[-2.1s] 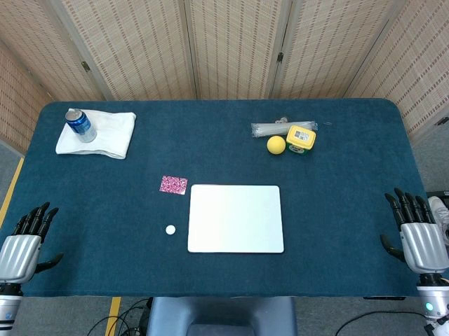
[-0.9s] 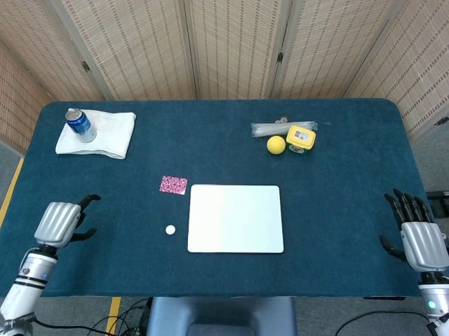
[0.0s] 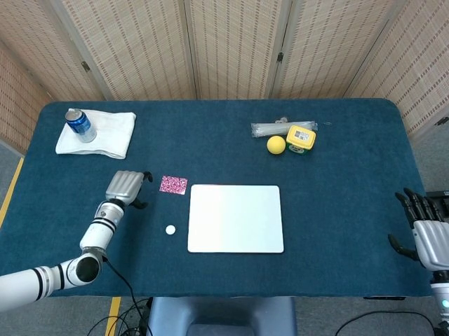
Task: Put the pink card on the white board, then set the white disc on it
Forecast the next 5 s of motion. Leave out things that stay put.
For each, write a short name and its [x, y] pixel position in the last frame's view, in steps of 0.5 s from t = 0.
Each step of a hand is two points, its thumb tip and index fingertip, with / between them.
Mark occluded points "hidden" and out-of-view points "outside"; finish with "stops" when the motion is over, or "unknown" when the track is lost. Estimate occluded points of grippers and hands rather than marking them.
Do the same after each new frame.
pink patterned card: [173, 185] [173, 185] [173, 185] [173, 185] [173, 185] [173, 185] [173, 186] [175, 186] [178, 190] [191, 202] [211, 213]
left robot hand: [147, 204]/[151, 181] [156, 198]/[161, 176] [165, 198]/[171, 176] [169, 197]/[174, 176] [170, 196]/[175, 177] [171, 196]/[175, 177] [172, 195]/[175, 178] [172, 196]/[176, 178] [175, 200]/[178, 182] [187, 212]/[191, 193] [207, 223]/[211, 203]
right robot hand: [389, 234]/[396, 193] [391, 232]/[398, 191] [394, 232]/[400, 191] [398, 232]/[405, 190] [399, 232]/[407, 190] [399, 231]/[407, 190] [398, 231]/[407, 190] [397, 232]/[404, 191] [395, 235]/[402, 193] [405, 241]/[414, 197] [422, 246]/[435, 201]

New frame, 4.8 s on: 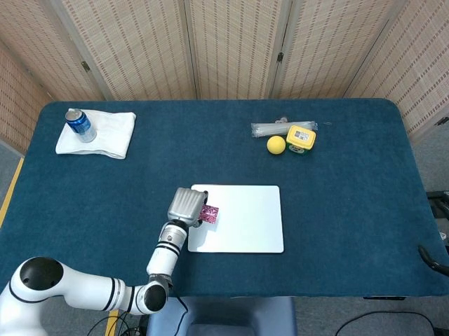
pink patterned card: [205, 213] [220, 213] [225, 214] stops
small white disc: hidden [170, 230] [170, 230] [170, 230] [170, 230] [170, 230] [170, 230] [170, 229] [171, 229] [178, 226] [203, 219]
left robot hand: [201, 223]/[205, 203] [217, 223]/[221, 203] [218, 224]/[224, 204] [189, 231]/[193, 212] [170, 235]/[172, 217] [170, 237]/[172, 220] [171, 236]/[172, 222] [170, 235]/[170, 223] [172, 236]/[172, 223] [179, 233]/[179, 220] [203, 226]/[204, 213]
right robot hand: [420, 246]/[432, 200] [426, 247]/[440, 203] [424, 249]/[438, 204] [412, 252]/[422, 207] [405, 253]/[411, 209] [403, 254]/[409, 209] [403, 253]/[410, 208] [402, 251]/[409, 207] [401, 251]/[408, 207] [405, 249]/[413, 205] [425, 244]/[437, 200]

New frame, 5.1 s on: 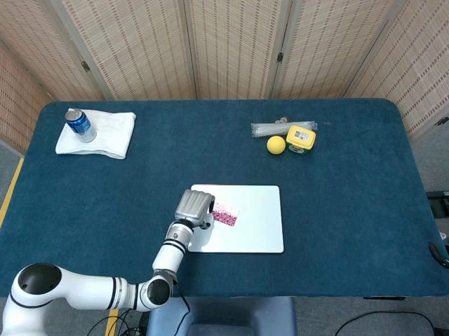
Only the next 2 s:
small white disc: [208, 218] [229, 215] stops
left robot hand: [209, 225]/[210, 211] [227, 223]/[230, 209] [227, 220]/[231, 207] [218, 225]/[224, 204] [206, 232]/[217, 202]

